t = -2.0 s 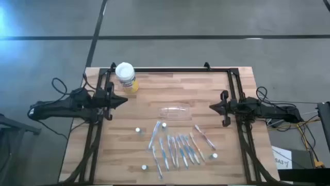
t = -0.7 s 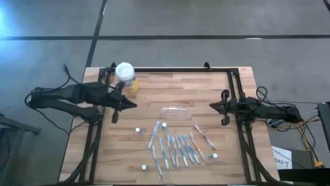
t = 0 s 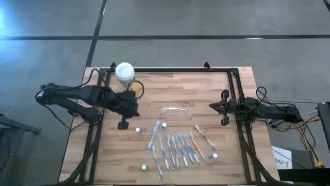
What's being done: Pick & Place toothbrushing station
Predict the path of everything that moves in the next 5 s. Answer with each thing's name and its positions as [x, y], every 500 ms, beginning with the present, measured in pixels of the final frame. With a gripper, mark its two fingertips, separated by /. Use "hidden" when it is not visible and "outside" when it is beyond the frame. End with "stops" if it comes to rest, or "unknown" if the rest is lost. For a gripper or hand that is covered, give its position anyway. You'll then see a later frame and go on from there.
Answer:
robot's left gripper: [139, 116]/[139, 116] [141, 121]/[141, 122] [142, 125]/[140, 133] [142, 127]/[140, 134] [142, 128]/[139, 135] [141, 128]/[138, 135] [141, 128]/[138, 134] [141, 128]/[138, 135] [141, 129]/[138, 134] [141, 130]/[139, 133] [142, 128]/[140, 131]

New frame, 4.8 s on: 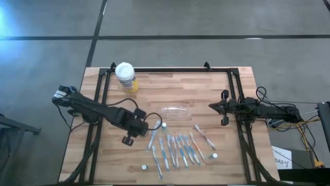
teal toothpaste tube with white cap: hidden [140, 128] [137, 124] [135, 120] [136, 117] [139, 119] [139, 117] [148, 107] [160, 103] [172, 104] hidden
robot's left gripper: [142, 129]/[141, 133] [138, 123]/[137, 127] [132, 117]/[131, 121] [128, 112]/[127, 116] [132, 115]/[131, 119] [134, 117]/[133, 121] [133, 114]/[133, 118] [138, 100]/[139, 104] [157, 99]/[158, 103] [170, 101]/[170, 105] [173, 103]/[173, 107]

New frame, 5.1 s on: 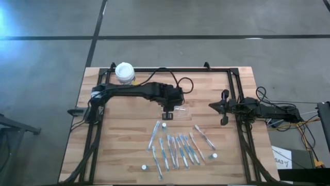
robot's left gripper: [172, 104]/[172, 107] [172, 103]/[172, 106] [171, 102]/[171, 105] [171, 102]/[171, 105] [170, 101]/[171, 106] [172, 100]/[172, 106] [171, 98]/[170, 106] [156, 90]/[157, 98] [141, 95]/[141, 96] [142, 101]/[142, 101] [138, 103]/[138, 103]

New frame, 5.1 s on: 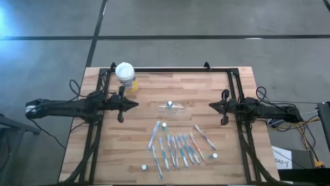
robot's left gripper: [138, 103]/[138, 103] [136, 107]/[136, 107] [136, 107]/[136, 107] [139, 102]/[139, 102] [156, 111]/[156, 111] [161, 114]/[162, 115] [162, 120]/[163, 124] [163, 120]/[166, 128] [162, 118]/[167, 125] [162, 121]/[167, 127] [164, 121]/[168, 128]

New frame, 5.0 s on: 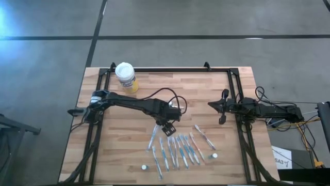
teal toothpaste tube with white cap: hidden hidden hidden hidden hidden [154, 126] [146, 125] [138, 123] [140, 122] [139, 123] [140, 118]
robot's left gripper: [164, 121]/[168, 128] [164, 122]/[168, 129] [164, 123]/[167, 128] [165, 124]/[166, 127] [167, 123]/[168, 127] [158, 117]/[158, 121] [142, 121]/[141, 124] [134, 119]/[133, 123] [135, 119]/[134, 123] [135, 120]/[134, 123] [134, 116]/[134, 119]

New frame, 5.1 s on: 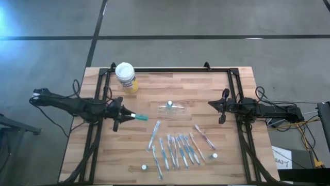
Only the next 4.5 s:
teal toothpaste tube with white cap: [140, 117] [151, 113] [168, 112] hidden hidden hidden hidden hidden hidden hidden
robot's left gripper: [134, 114]/[134, 117] [148, 112]/[148, 116] [166, 107]/[165, 111] [170, 106]/[170, 110] [170, 104]/[170, 107] [169, 103]/[169, 107] [169, 106]/[168, 109] stops

